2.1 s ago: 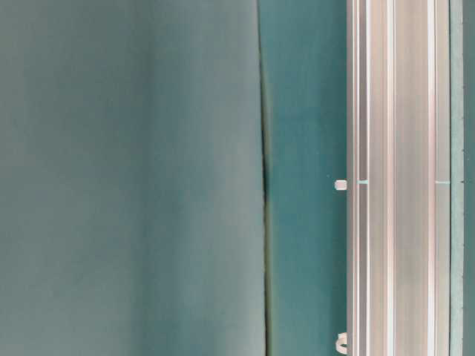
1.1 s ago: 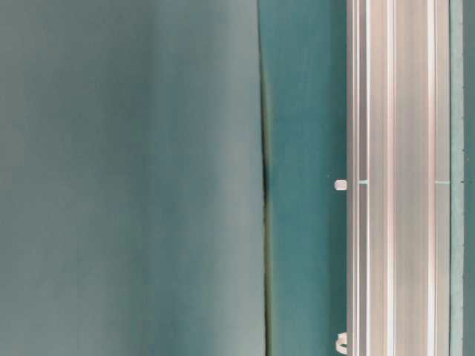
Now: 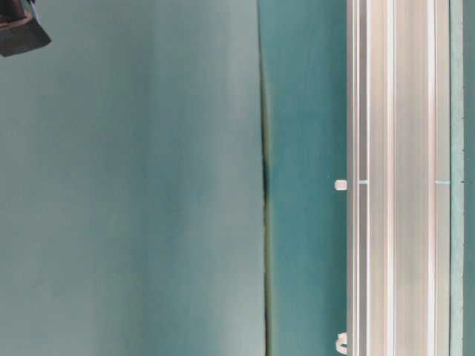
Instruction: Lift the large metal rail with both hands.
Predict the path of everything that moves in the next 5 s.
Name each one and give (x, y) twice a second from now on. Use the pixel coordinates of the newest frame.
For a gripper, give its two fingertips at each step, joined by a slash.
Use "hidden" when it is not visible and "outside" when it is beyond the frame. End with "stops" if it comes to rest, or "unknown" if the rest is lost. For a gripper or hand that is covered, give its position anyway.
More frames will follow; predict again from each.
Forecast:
large aluminium rail: (399, 181) (399, 181) (399, 181) (399, 181) (399, 181) (398, 181) (397, 181) (359, 180) (294, 179) (206, 177) (106, 178)

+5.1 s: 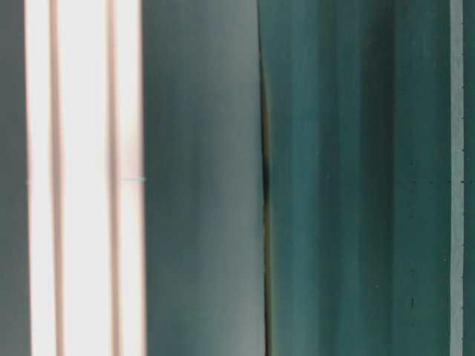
large aluminium rail: (86, 179) (4, 177) hidden hidden hidden (1, 185) (112, 175) (231, 178) (323, 182) (370, 180) (389, 181)
right gripper: outside outside outside outside outside outside outside outside (300, 2)/(300, 0) (356, 4)/(356, 0) (376, 6)/(376, 0)

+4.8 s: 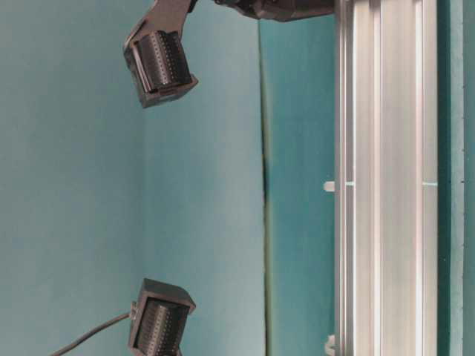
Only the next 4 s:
large aluminium rail: (386, 183) (393, 179) (396, 180) (398, 181) stops
right gripper: (373, 7)/(373, 1) (382, 4)/(382, 0) (383, 5)/(383, 0) (385, 6)/(385, 0) (385, 9)/(385, 0) (385, 9)/(385, 0) (329, 10)/(329, 1) (256, 11)/(257, 2) (183, 12)/(185, 3)

